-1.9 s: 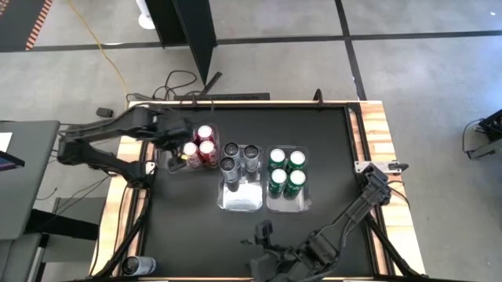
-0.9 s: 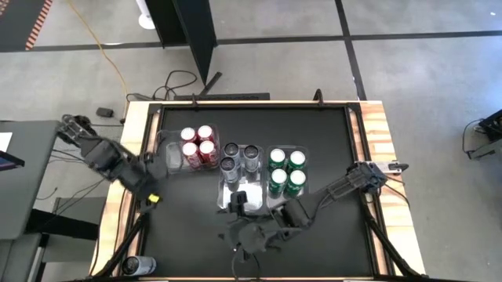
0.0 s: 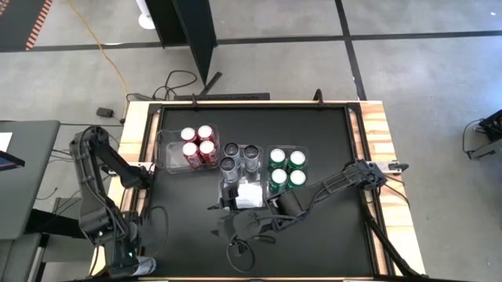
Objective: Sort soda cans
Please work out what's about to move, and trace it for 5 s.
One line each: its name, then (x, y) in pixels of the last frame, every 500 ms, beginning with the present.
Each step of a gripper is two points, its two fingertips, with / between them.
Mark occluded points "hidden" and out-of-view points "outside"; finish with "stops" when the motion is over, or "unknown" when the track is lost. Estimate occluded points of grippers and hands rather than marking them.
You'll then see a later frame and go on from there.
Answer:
silver soda can: (140, 266) (140, 266) (140, 266) (140, 265) (140, 265) (140, 265) (140, 263) (145, 253) (174, 231) (207, 207) (241, 183)
left gripper: (132, 265)/(142, 255) (133, 268)/(141, 256) (134, 272)/(140, 256) (135, 275)/(140, 256) (135, 275)/(139, 256) (135, 274)/(139, 256) (136, 272)/(140, 254) (142, 262)/(149, 245) (169, 240)/(178, 223) (202, 215)/(212, 199) (234, 190)/(246, 175)
right gripper: (207, 209)/(212, 232) (208, 211)/(213, 234) (208, 213)/(215, 235) (209, 215)/(216, 237) (210, 216)/(217, 238) (210, 218)/(217, 239) (210, 218)/(218, 240) (217, 218)/(225, 240) (234, 215)/(237, 236) (252, 211)/(251, 232) (271, 206)/(264, 228)

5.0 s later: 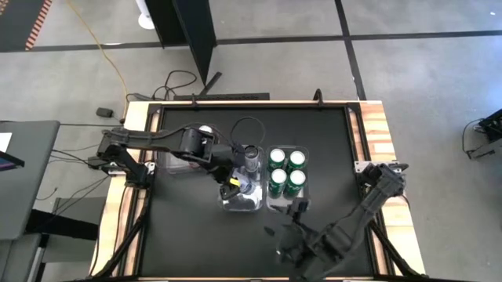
left gripper: (234, 190)/(246, 175) (236, 190)/(247, 174) (238, 190)/(249, 174) (238, 190)/(249, 174) (239, 191)/(251, 173) (235, 187)/(242, 166) (230, 181)/(233, 159) (212, 176)/(218, 153) (208, 175)/(217, 153) (218, 179)/(230, 160) (229, 183)/(242, 166)
right gripper: (271, 206)/(264, 228) (261, 193)/(247, 213) (254, 183)/(233, 200) (255, 183)/(237, 199) (256, 183)/(243, 195) (257, 183)/(244, 194) (246, 188)/(235, 202) (243, 179)/(235, 195) (246, 170)/(238, 187) stops

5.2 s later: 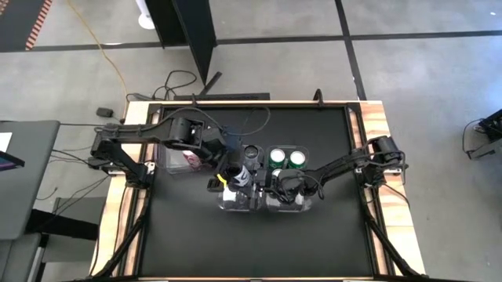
silver soda can: (239, 175) (243, 174) (243, 170) (247, 168) stops
left gripper: (233, 184)/(247, 169) (234, 181)/(247, 166) (235, 178)/(249, 166) (243, 178)/(253, 164) stops
right gripper: (249, 172)/(241, 187) (253, 170)/(245, 192) (265, 174)/(258, 195) (286, 178)/(279, 197) (293, 184)/(286, 204) (295, 185)/(288, 207) stops

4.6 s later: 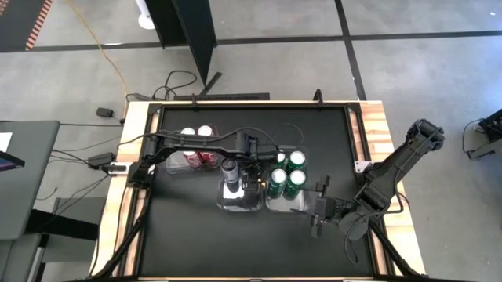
left gripper: (246, 180)/(253, 163) (245, 181)/(254, 163) (244, 181)/(256, 163) (237, 186)/(254, 170) (203, 183)/(219, 172) (192, 199)/(208, 183) (180, 215)/(198, 195) (180, 192)/(194, 176) (180, 168)/(191, 157) (181, 168)/(191, 158) (172, 174)/(183, 161)
right gripper: (297, 186)/(290, 209) (297, 186)/(290, 209) (297, 186)/(290, 209) (297, 186)/(290, 209) (294, 181)/(286, 201) (280, 177)/(274, 198) (266, 174)/(262, 195) (262, 170)/(258, 190) (258, 165)/(255, 184) stops

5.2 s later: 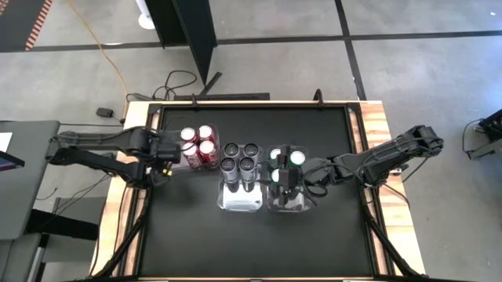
left gripper: (166, 179)/(179, 165) (161, 186)/(175, 172) (160, 185)/(174, 172) (164, 162)/(177, 151) (167, 118)/(182, 109) (172, 120)/(189, 110) (169, 127)/(188, 119) (167, 132)/(187, 125) (166, 134)/(187, 127) (164, 136)/(186, 130) (160, 138)/(181, 132)
right gripper: (257, 163)/(254, 181) (257, 162)/(254, 180) (257, 162)/(254, 180) (257, 162)/(254, 180) (258, 163)/(255, 181) (260, 167)/(256, 186) (261, 169)/(258, 188) stops

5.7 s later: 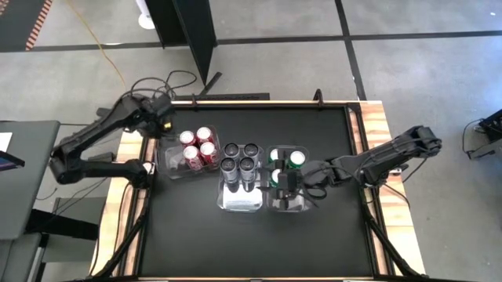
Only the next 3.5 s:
left gripper: (155, 140)/(174, 136) (157, 148)/(175, 144) (158, 154)/(176, 149) (158, 154)/(177, 150) (162, 157)/(180, 153) (161, 156)/(179, 151) (158, 159)/(177, 154) (160, 161)/(178, 156)

